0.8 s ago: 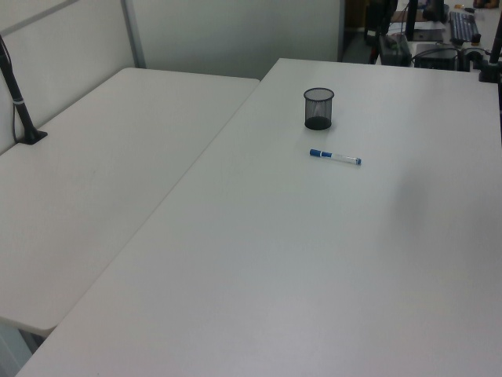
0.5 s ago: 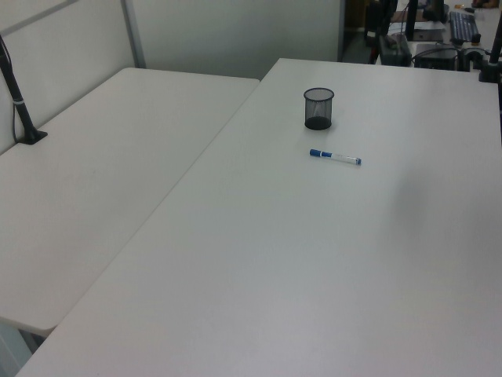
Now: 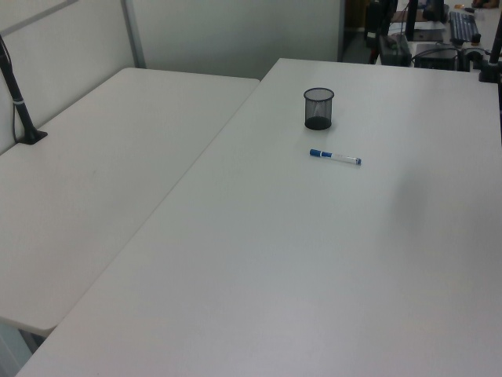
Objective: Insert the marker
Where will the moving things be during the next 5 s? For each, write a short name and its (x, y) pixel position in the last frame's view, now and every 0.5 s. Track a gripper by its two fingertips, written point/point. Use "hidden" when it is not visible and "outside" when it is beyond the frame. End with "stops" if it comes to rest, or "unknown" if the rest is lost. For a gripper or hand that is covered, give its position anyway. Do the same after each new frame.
blue and white marker: (335, 157) (335, 157) (335, 157) (335, 157) (335, 157) (335, 157) (333, 144) (327, 86) (320, 72) (313, 67) (313, 81)
gripper: (382, 35)/(370, 47) (382, 36)/(372, 48) (377, 54)/(372, 70) (350, 92)/(339, 107) (333, 129)/(321, 144) (325, 150)/(318, 160) (319, 147)/(317, 150) (315, 79)/(312, 81) (310, 48)/(307, 49) (307, 56)/(303, 58) (306, 70)/(303, 72)

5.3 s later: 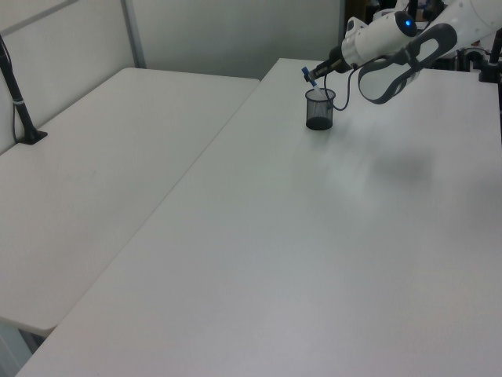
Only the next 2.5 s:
blue and white marker: (316, 90) (318, 100) (318, 106) stops
gripper: (310, 77)/(306, 79) (313, 70)/(304, 75) (321, 52)/(303, 62) (341, 33)/(323, 42) (382, 40)/(362, 48) (390, 43)/(371, 55)

